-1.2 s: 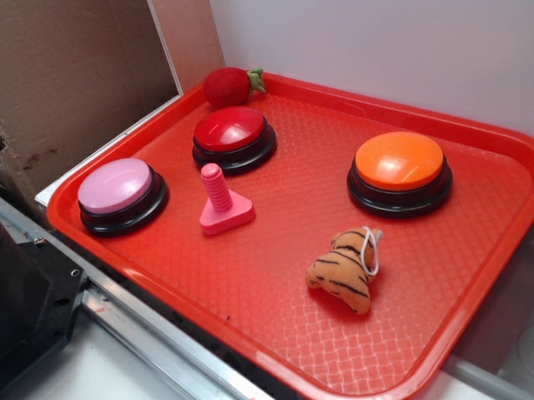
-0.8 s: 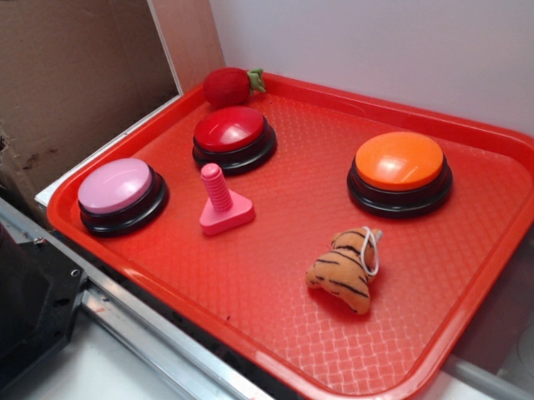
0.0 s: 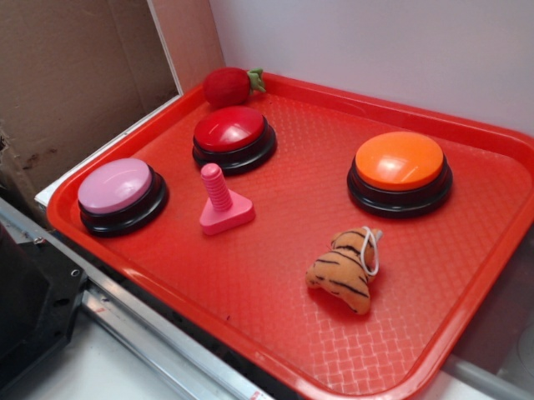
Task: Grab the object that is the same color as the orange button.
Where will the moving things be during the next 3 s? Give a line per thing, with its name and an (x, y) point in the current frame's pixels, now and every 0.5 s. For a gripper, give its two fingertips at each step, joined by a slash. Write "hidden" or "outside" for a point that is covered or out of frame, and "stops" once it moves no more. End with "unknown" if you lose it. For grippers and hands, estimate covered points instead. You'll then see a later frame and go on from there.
orange striped plush tiger: (344, 270) (344, 270) (344, 270) (344, 270) (344, 270) (269, 230) (112, 132)
robot's right gripper: outside (262, 31)/(314, 58) (285, 224)/(328, 272) (322, 252)/(364, 298) (339, 260)/(378, 297) (302, 261)/(327, 293) (112, 137)/(127, 166)

